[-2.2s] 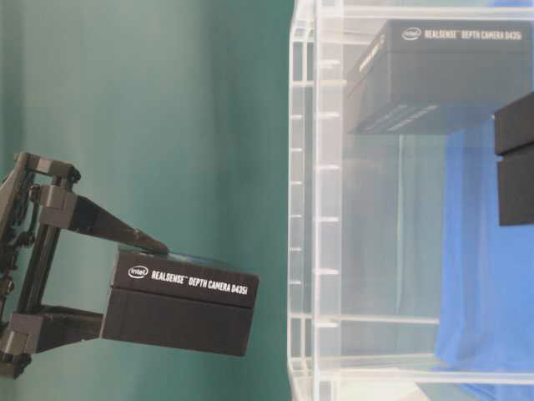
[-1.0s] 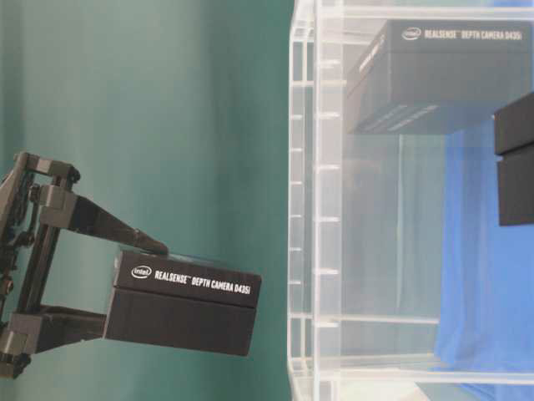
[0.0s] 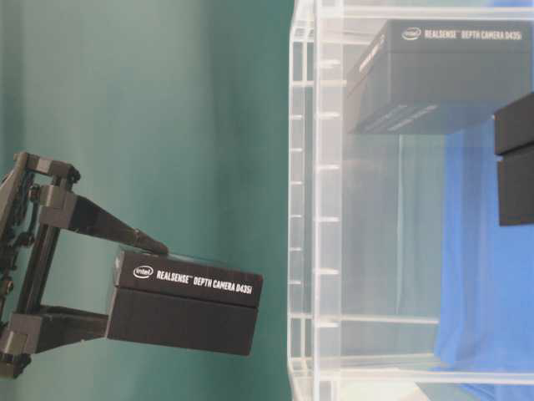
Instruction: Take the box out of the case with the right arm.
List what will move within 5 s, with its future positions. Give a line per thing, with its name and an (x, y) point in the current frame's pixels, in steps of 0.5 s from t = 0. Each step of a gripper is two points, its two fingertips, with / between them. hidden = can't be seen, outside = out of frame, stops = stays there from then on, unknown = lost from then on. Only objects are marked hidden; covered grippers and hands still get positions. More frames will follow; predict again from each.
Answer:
black RealSense camera box: (184, 302) (182, 312) (166, 326) (137, 344) (131, 358) (204, 364) (418, 367) (464, 363) (509, 359) (519, 356) (522, 355)
robot's right gripper: (138, 322)/(156, 251) (136, 326)/(155, 253) (123, 342)/(143, 256) (76, 378)/(106, 257) (46, 392)/(83, 248) outside/(123, 257) outside/(344, 292) outside outside outside outside

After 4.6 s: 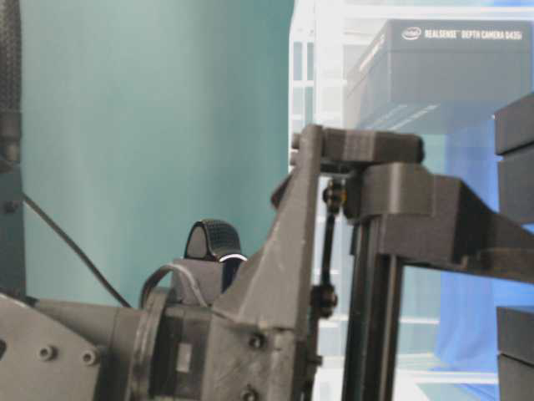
robot's right gripper: outside outside outside/(368, 232) (334, 365)/(349, 198) (286, 74)/outside outside outside outside outside outside (258, 83)/outside

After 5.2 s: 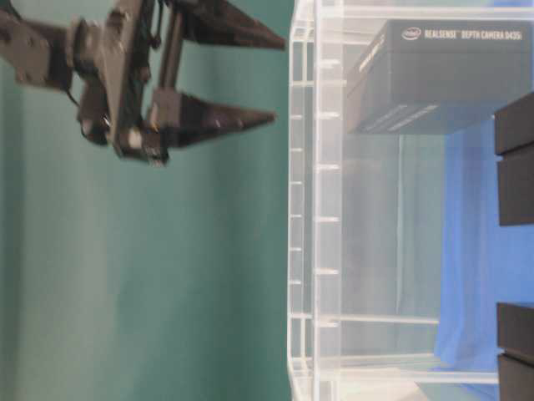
black RealSense camera box: (436, 77) (436, 77) (436, 77) (436, 77) (436, 77) (436, 77) (436, 78) (440, 82) (439, 81) (437, 79) (390, 72)
robot's right gripper: (268, 124)/(279, 40) (278, 139)/(287, 52) (279, 140)/(288, 47) (283, 138)/(292, 43) (286, 139)/(294, 44) (293, 139)/(300, 44) (339, 136)/(343, 41) (382, 142)/(388, 46) (384, 126)/(389, 58) (382, 119)/(383, 49) (345, 122)/(344, 53)

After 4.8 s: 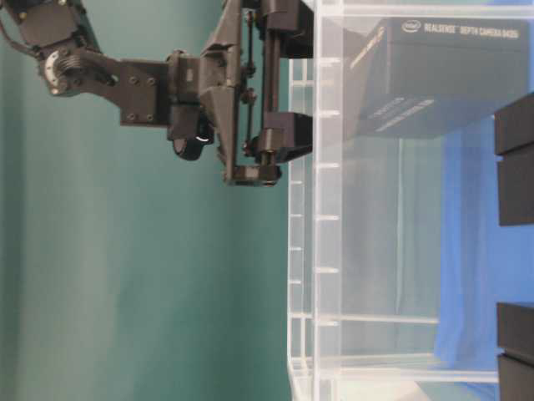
black RealSense camera box: (436, 78) (313, 63) (202, 65) (185, 63) (184, 62) (185, 62) (184, 57) (184, 57) (183, 53) (178, 44) (174, 34)
robot's right gripper: (371, 121)/(372, 52) (258, 111)/(257, 43) (155, 109)/(157, 40) (141, 107)/(143, 37) (141, 106)/(142, 36) (140, 107)/(143, 36) (141, 103)/(142, 32) (141, 103)/(142, 32) (141, 103)/(142, 32) (141, 103)/(142, 32) (133, 89)/(132, 11)

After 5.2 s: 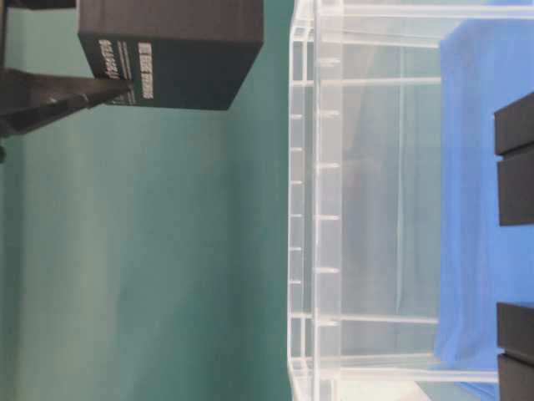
black RealSense camera box: (172, 31) (149, 8) (165, 1) (255, 0) hidden (505, 0) (515, 1) stops
robot's right gripper: (124, 81)/outside (87, 22)/outside outside outside outside outside outside outside outside outside outside

